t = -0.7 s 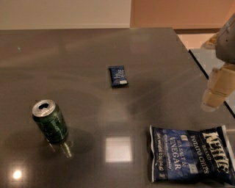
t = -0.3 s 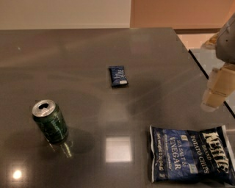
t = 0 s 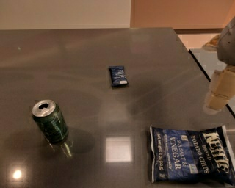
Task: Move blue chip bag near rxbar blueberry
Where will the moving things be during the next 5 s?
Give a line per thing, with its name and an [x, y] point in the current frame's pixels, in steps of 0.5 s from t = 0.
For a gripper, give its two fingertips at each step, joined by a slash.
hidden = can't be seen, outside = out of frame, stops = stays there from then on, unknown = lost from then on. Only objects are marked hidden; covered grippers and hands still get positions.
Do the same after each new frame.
blue chip bag: [192, 155] [192, 155] [192, 155] [192, 155] [192, 155] [190, 157] [185, 149] [177, 135] [166, 118] [155, 101] [150, 91]
robot gripper: [203, 48]/[207, 111] [206, 70]/[220, 136] [203, 90]/[222, 155] [198, 110]/[218, 171] [193, 131]/[214, 187] [193, 147]/[205, 179] [192, 145]/[198, 161] [187, 133]/[189, 141] [176, 114]/[178, 122] [164, 96]/[166, 103] [160, 86]/[162, 92]

